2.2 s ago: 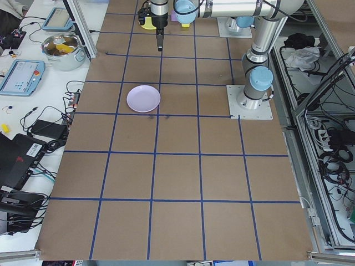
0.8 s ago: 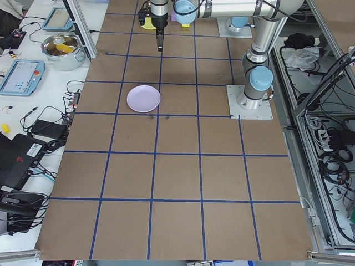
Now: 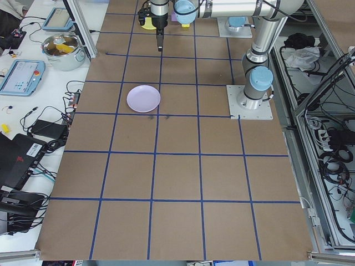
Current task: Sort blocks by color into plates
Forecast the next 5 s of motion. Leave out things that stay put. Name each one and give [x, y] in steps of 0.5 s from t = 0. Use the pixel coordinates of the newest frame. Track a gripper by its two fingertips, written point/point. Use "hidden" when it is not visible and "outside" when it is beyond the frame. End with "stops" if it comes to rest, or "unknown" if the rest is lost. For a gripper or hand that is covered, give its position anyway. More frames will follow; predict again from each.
yellow block: [185, 23] [185, 23] hidden hidden hidden [151, 20] stops
right gripper: [184, 23]/[184, 18] [185, 24]/[185, 20] [179, 18]/[179, 14] [173, 13]/[173, 9] [159, 18]/[160, 13] [153, 19]/[154, 15] [160, 16]/[161, 12] [168, 13]/[168, 9] [171, 14]/[172, 9] [173, 15]/[174, 11] [174, 17]/[175, 13]

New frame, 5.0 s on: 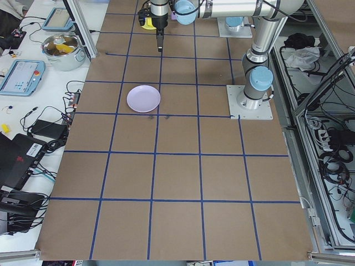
purple block: [175, 15] [172, 19] [172, 37] [172, 54] [172, 60] [170, 63] stops
left gripper: [160, 52]/[160, 47] [160, 52]/[160, 47] [160, 52]/[160, 47] [160, 52]/[160, 47] [160, 51]/[160, 46] [160, 51]/[160, 46] [162, 50]/[163, 45] [169, 50]/[170, 45] [172, 54]/[173, 49] [172, 60]/[173, 55] [172, 65]/[173, 60]
right gripper: [174, 17]/[175, 13] [171, 20]/[173, 16] [171, 37]/[173, 33] [171, 54]/[174, 50] [170, 51]/[172, 46] [168, 43]/[171, 37] [166, 39]/[170, 33] outside outside outside outside

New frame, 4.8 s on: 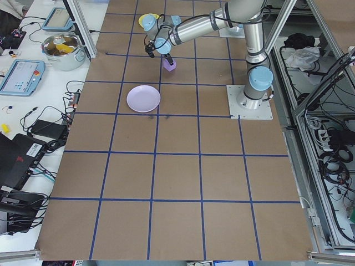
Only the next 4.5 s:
purple block: [170, 64] [170, 64] [170, 65] [169, 63] [167, 60] [160, 70] [153, 81] [145, 93] [144, 95] [143, 97]
left gripper: [171, 65]/[172, 59] [173, 67]/[173, 61] [173, 68]/[173, 62] [172, 66]/[172, 61] [169, 62]/[171, 57] [161, 73]/[163, 67] [153, 86]/[154, 79] [144, 99]/[146, 91] [145, 80]/[146, 73] [146, 60]/[147, 54]

